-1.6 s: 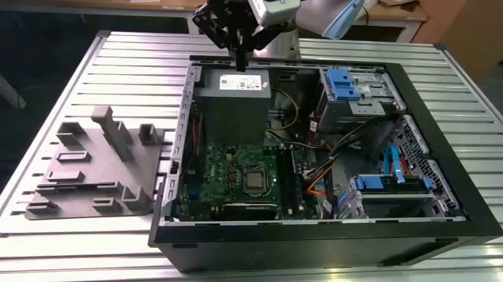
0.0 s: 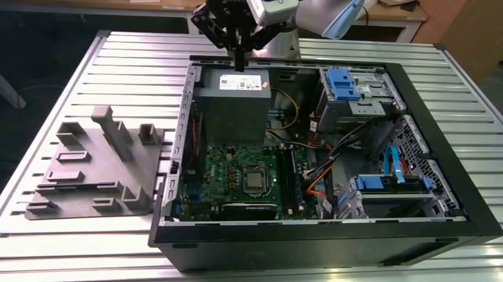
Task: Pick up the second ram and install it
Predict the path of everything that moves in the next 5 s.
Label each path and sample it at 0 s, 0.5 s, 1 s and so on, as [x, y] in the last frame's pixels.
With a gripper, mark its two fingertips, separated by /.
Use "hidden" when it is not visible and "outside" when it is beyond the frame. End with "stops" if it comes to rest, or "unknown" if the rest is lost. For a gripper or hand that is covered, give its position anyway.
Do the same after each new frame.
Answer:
gripper: [242, 68]/[242, 68] [237, 68]/[237, 68] [233, 68]/[233, 68] [226, 68]/[226, 68] [221, 68]/[221, 68] [216, 68]/[216, 68] [211, 68]/[211, 68] [206, 68]/[206, 68] [201, 68]/[201, 68] [195, 68]/[195, 68] [190, 68]/[190, 68]

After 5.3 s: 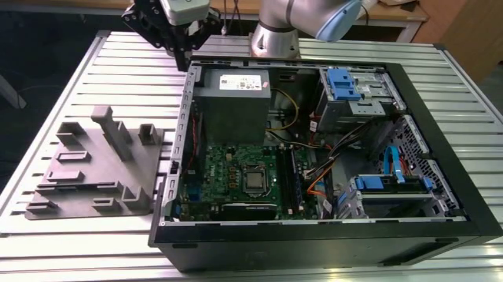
gripper: [188, 68]/[188, 68] [183, 68]/[183, 68] [178, 68]/[178, 68] [173, 69]/[173, 69] [168, 69]/[168, 69] [163, 69]/[163, 69] [156, 70]/[156, 70] [147, 70]/[147, 70] [137, 70]/[137, 70] [128, 71]/[128, 71] [118, 71]/[118, 71]

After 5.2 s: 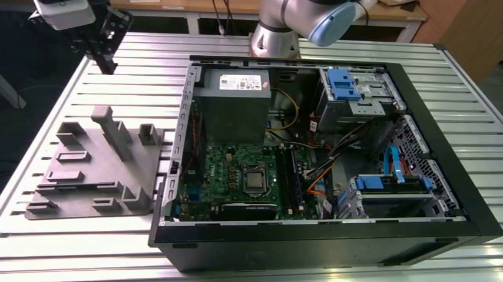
gripper: [114, 71]/[114, 71] [105, 71]/[105, 71] [94, 72]/[94, 72] [85, 75]/[85, 75] [79, 81]/[79, 81] [74, 87]/[74, 87] [70, 95]/[70, 95] [67, 102]/[67, 102] [63, 110]/[63, 110] [61, 117]/[61, 117] [59, 124]/[59, 124]

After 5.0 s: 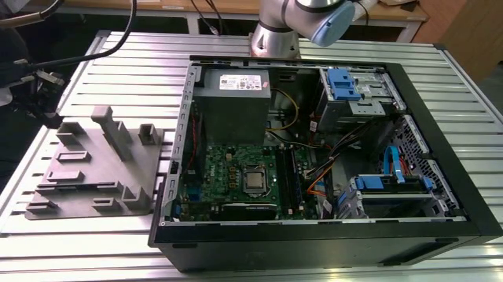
gripper: [59, 124]/[59, 124] [59, 130]/[59, 130] [59, 136]/[59, 136] [59, 142]/[59, 142] [60, 147]/[60, 147] [60, 152]/[60, 152] stops

